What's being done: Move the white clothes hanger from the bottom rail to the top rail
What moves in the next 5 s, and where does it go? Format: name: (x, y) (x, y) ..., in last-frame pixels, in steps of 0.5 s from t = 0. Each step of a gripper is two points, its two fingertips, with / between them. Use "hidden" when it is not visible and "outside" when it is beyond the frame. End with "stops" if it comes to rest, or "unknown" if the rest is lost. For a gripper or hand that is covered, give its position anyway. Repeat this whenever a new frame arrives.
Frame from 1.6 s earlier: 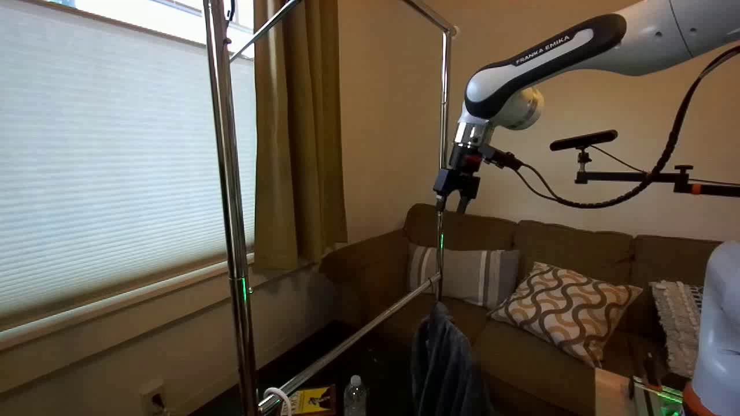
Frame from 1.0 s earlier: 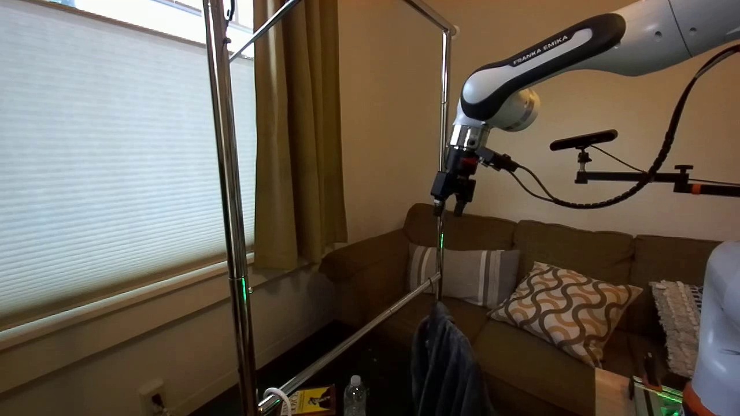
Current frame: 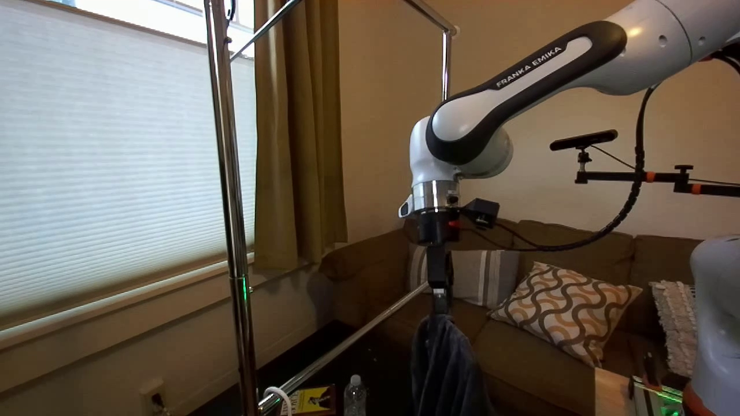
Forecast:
white clothes hanger: (276, 407) (276, 407) (276, 407) (276, 407) (276, 407) (276, 407) (276, 407) (276, 407) (273, 411) (280, 409) (338, 410)
gripper: (448, 308)/(444, 315) (448, 308)/(444, 315) (458, 378)/(463, 398) outside outside outside outside outside outside outside outside

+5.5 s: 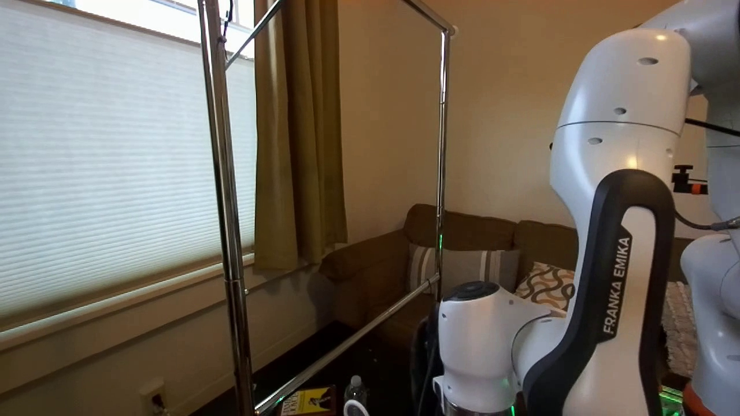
white clothes hanger: (357, 413) (405, 411) (406, 402) (436, 345) (459, 231) (457, 170) (439, 138) (431, 94) (436, 69) (438, 47) (441, 61)
gripper: outside outside outside (467, 398)/(461, 398) (496, 267)/(492, 267) (507, 217)/(504, 217) (482, 182)/(479, 182) (468, 124)/(466, 123) (472, 103)/(471, 102) (479, 74)/(477, 74) (449, 91)/(447, 90)

